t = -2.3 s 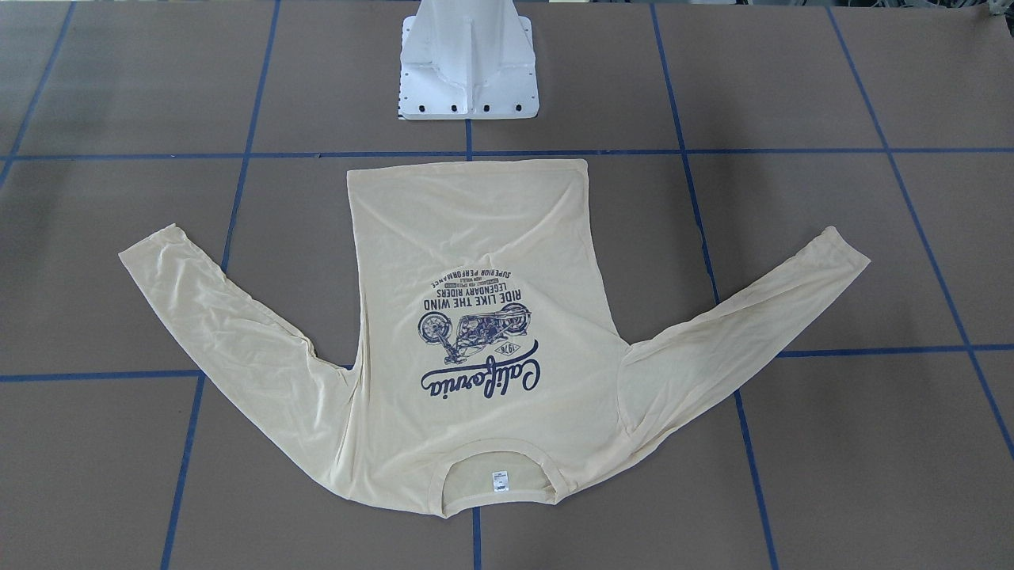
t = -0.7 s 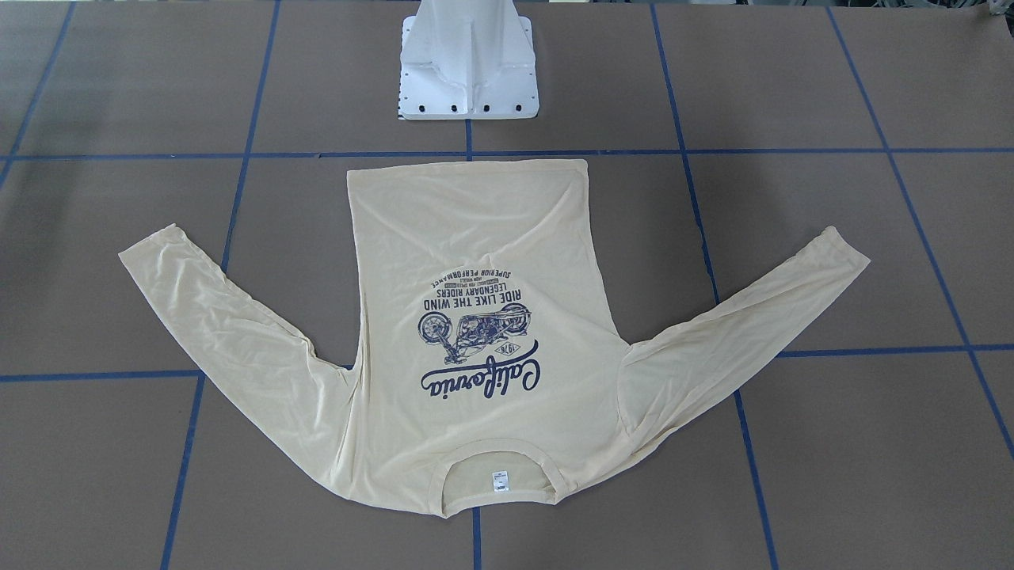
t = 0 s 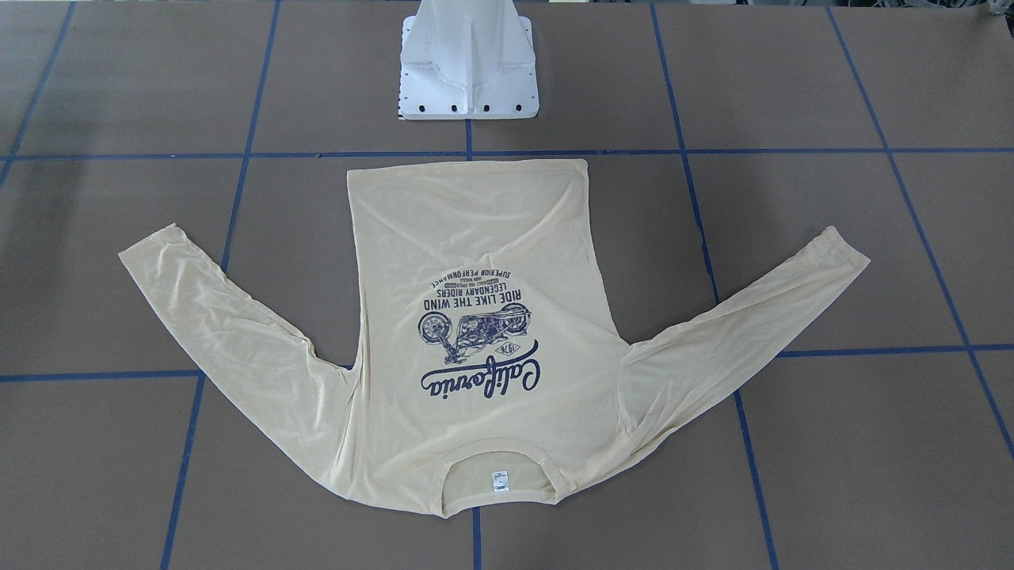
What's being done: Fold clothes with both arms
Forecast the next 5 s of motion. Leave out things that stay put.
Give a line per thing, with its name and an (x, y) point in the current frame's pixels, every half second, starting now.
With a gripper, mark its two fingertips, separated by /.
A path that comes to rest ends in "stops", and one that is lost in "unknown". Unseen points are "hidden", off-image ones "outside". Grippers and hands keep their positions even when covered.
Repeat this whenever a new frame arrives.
robot's right gripper: outside outside (95, 265)/(38, 271) (139, 255)/(85, 260) (143, 257)/(105, 261) (136, 260)/(105, 263) (139, 258)/(112, 261) (132, 259)/(123, 260) (134, 256)/(133, 256) (139, 268)/(138, 268) (200, 319)/(200, 319)

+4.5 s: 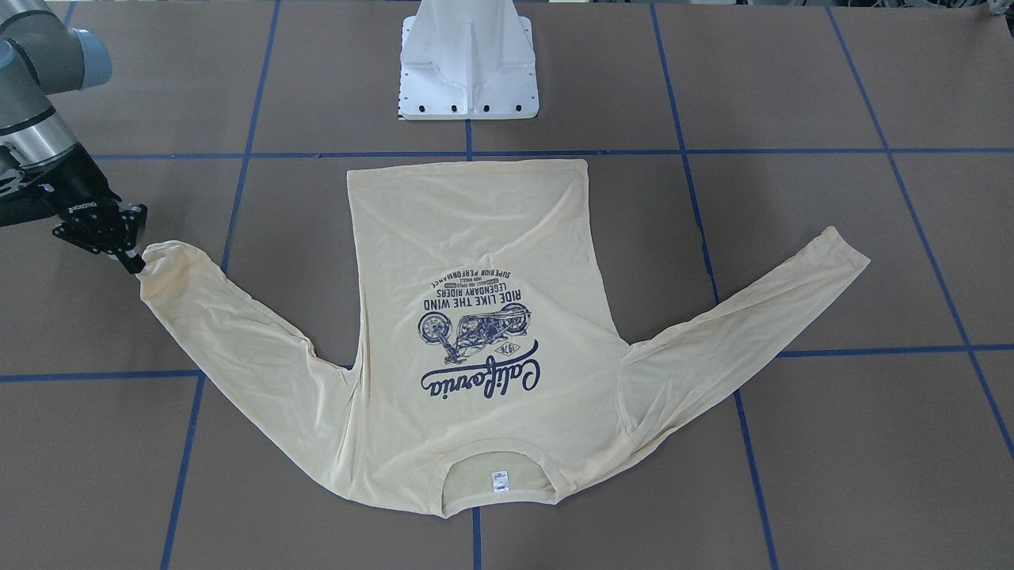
cream long-sleeve printed shirt: (482, 348) (491, 349) (500, 350) (509, 352) (514, 349) stops
robot's left gripper: outside outside outside outside outside outside outside outside outside outside/(979, 258) (968, 275)/(902, 255)
robot's right gripper: (140, 270)/(139, 270) (203, 321)/(203, 321) (318, 343)/(317, 343) (474, 369)/(474, 369) (608, 354)/(607, 354) (647, 340)/(646, 340) (674, 337)/(663, 338) (720, 329)/(661, 332) (680, 348)/(598, 343) (506, 373)/(424, 372) (272, 314)/(192, 328)

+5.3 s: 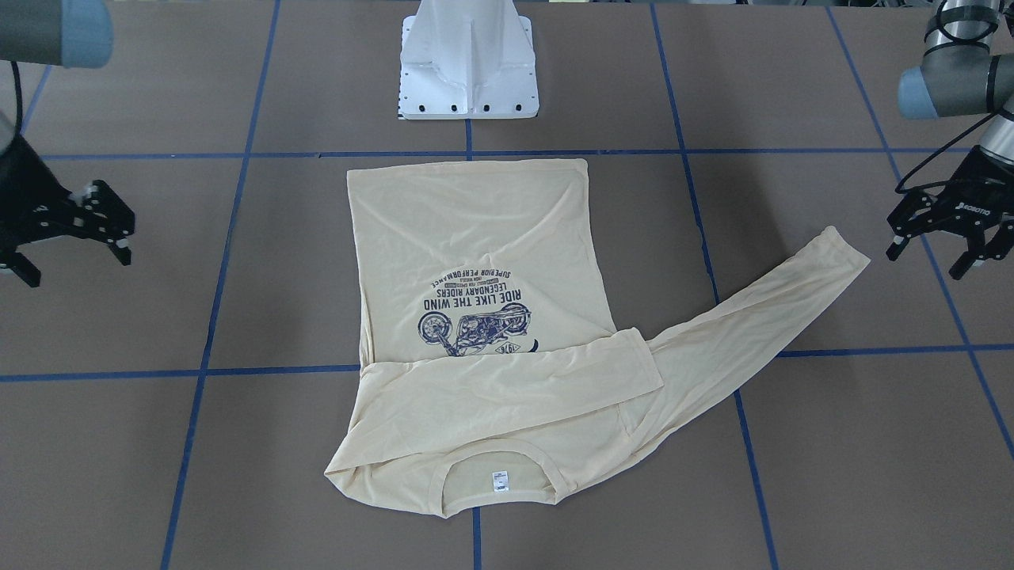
robot's left gripper: (952, 278)/(892, 260) (919, 282)/(866, 268) (892, 280)/(854, 269) (888, 278)/(855, 269) (889, 268)/(859, 260) (884, 267)/(860, 261) (882, 267)/(859, 261) (875, 265)/(852, 259) (869, 265)/(852, 260) (865, 264)/(856, 261) (849, 256)/(848, 255)
robot's right gripper: (130, 264)/(47, 284) (14, 229)/outside (5, 227)/outside stops

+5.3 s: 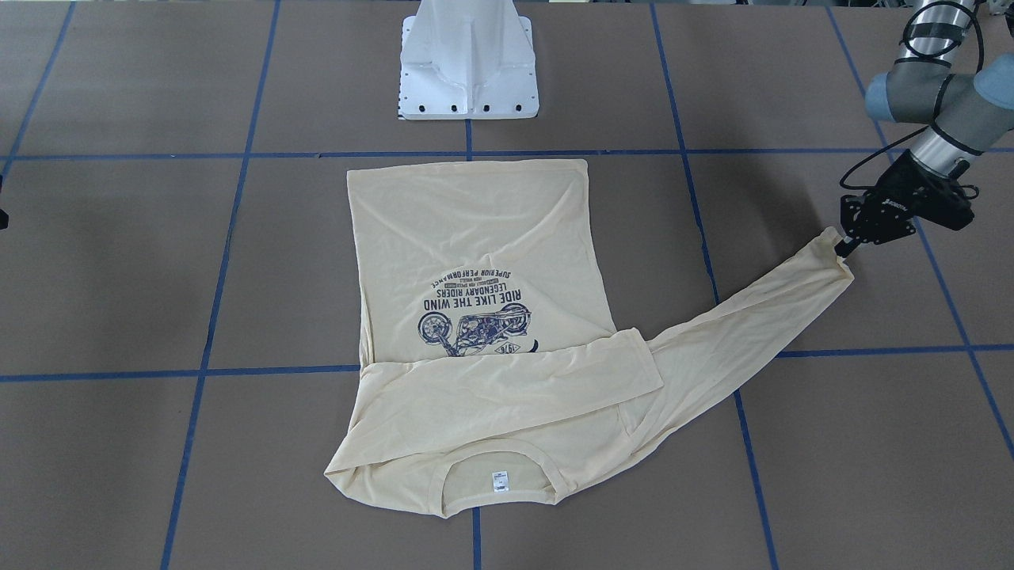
cream long-sleeve printed shirt: (520, 345) (512, 345) (505, 345) (498, 345) (492, 344) stops
robot's left gripper: (836, 258)/(836, 258) (786, 292)/(786, 292) (701, 298)/(700, 298) (569, 295)/(568, 295) (448, 322)/(448, 322) (383, 356)/(382, 356) (348, 379)/(348, 379) (369, 375)/(319, 377) (415, 339)/(347, 336) (547, 251)/(487, 234) (629, 213)/(573, 195)
robot's right gripper: (5, 227)/outside (5, 228)/outside (4, 230)/outside (4, 232)/outside (4, 233)/outside (3, 234)/outside (3, 235)/outside (4, 236)/outside (17, 236)/outside (100, 219)/(29, 236) (237, 192)/(174, 200)

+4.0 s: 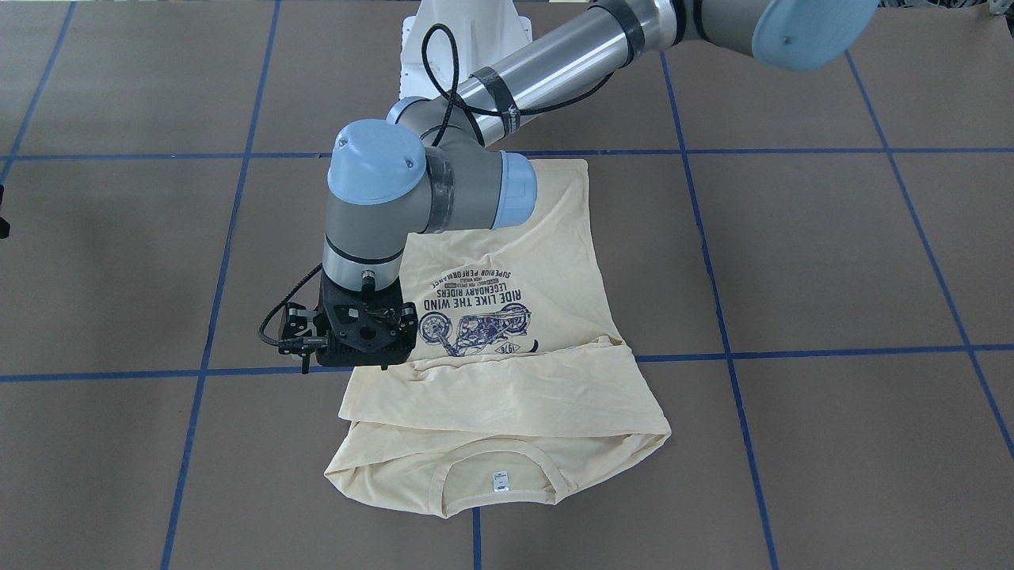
robot's left gripper: (408, 344)/(339, 342) (539, 256)/(478, 240) (628, 214)/(571, 196) (634, 198)/(584, 185) (612, 180)/(569, 173) (595, 173)/(567, 170) (590, 168)/(566, 166) (590, 168)/(567, 166) (582, 167)/(568, 165) (575, 165)/(574, 165) (571, 160)/(570, 160)
robot's right gripper: (14, 236)/outside (94, 221)/(22, 238) (229, 194)/(166, 203) (315, 164)/(259, 169) (331, 156)/(278, 156) (334, 154)/(282, 154) (336, 153)/(284, 153) (338, 151)/(287, 152) (339, 150)/(287, 151) (340, 151)/(288, 152) (366, 162)/(316, 161)

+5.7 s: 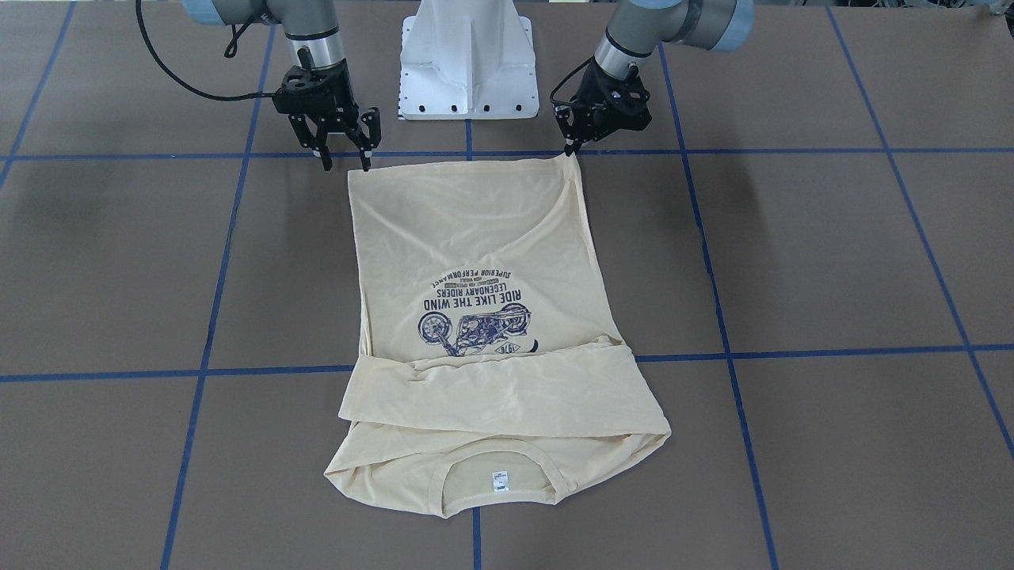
cream long-sleeve printed shirt: (486, 344) (486, 344) (486, 344) (486, 344) (486, 344) (486, 344) (485, 341) (476, 268) (470, 216) (469, 211) (471, 245)
robot's left gripper: (569, 156)/(568, 156) (568, 156)/(567, 156) (568, 156)/(567, 156) (568, 156)/(567, 155) (568, 156)/(567, 155) (566, 155)/(565, 155) (562, 138)/(560, 138) (566, 77)/(565, 77) (562, 1)/(561, 1) (557, 61)/(556, 61) (582, 141)/(581, 141)
robot's right gripper: (369, 169)/(329, 169) (363, 175)/(334, 174) (362, 176)/(335, 176) (361, 178)/(336, 177) (365, 177)/(349, 177) (359, 178)/(356, 177) (360, 167)/(359, 167) (344, 90)/(343, 90) (342, 13)/(341, 13) (356, 94)/(355, 94) (347, 162)/(346, 162)

